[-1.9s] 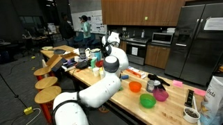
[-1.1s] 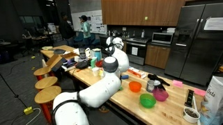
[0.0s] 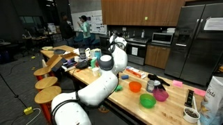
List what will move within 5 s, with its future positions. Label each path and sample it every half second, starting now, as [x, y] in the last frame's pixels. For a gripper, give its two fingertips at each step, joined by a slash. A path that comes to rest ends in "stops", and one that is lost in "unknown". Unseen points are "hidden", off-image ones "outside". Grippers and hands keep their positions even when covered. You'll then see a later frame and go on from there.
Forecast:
gripper: [107, 68]/[109, 69] [107, 67]/[110, 69] [109, 67]/[114, 69] [113, 64]/[116, 66] [112, 64]/[114, 65] [109, 65]/[110, 65] [107, 64]/[108, 65] [103, 65]/[104, 66] [99, 67]/[99, 69] [97, 69]/[97, 72] [103, 69]/[104, 70]

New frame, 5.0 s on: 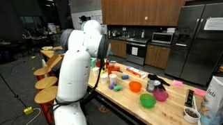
gripper: [103, 69]/[104, 70] [109, 64]/[113, 65] [113, 59]/[119, 60] [108, 60]/[115, 60] [108, 60]/[114, 61] [111, 63]/[118, 64] [108, 62]/[114, 64] [103, 63]/[110, 63] [101, 61]/[108, 60] [98, 61]/[105, 59] [95, 64]/[102, 64]

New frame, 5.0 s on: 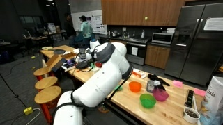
white paper cup: [96, 72] [95, 72] [94, 71] [93, 71] [92, 71] [92, 71] [93, 71] [93, 71] [93, 70] [90, 71] [89, 71]
gripper: [95, 64]/[102, 64] [91, 68]/[98, 69] [91, 68]/[98, 70] [92, 68]/[99, 71] [93, 68]/[100, 70] [94, 66]/[101, 67] [90, 67]/[97, 68] [89, 69]/[96, 71] [93, 69]/[96, 70] [95, 69]/[95, 69] [96, 69]/[97, 69]

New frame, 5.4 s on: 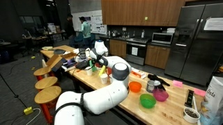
gripper: [95, 67]/[99, 67] [90, 66]/[98, 67] [90, 66]/[97, 66] [87, 67]/[94, 68] [87, 69]/[93, 70] [90, 69]/[92, 69] [92, 70]/[92, 70] [92, 70]/[92, 70] [90, 70]/[94, 71] [85, 70]/[92, 72] [80, 74]/[86, 76]

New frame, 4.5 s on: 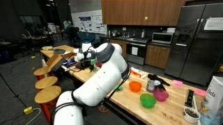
white paper cup: hidden hidden hidden [104, 78] [104, 78] [105, 77] [105, 75] [102, 75] [99, 76] [96, 77] [92, 78]
red arch block: hidden hidden hidden [110, 70] [110, 70] [110, 70] [113, 70] [118, 72] stops
gripper: [85, 70]/[91, 72] [80, 74]/[86, 77] [84, 77]/[88, 78] [93, 77]/[97, 78] [102, 76]/[106, 74] [100, 75]/[106, 75] [100, 76]/[103, 77] [99, 77]/[100, 77] [97, 78]/[97, 78] [93, 79]/[93, 79] [88, 80]/[89, 80]

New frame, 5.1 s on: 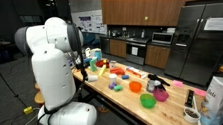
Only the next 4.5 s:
white paper cup: [92, 78] [94, 80] [96, 82] [98, 84] stops
gripper: [88, 81]/[88, 81] [88, 81]/[88, 81] [91, 82]/[91, 82] [91, 81]/[94, 83] [91, 81]/[95, 83] [84, 79]/[87, 81] [68, 79]/[67, 82] [61, 83]/[58, 87] [57, 84]/[54, 89] [62, 82]/[61, 87]

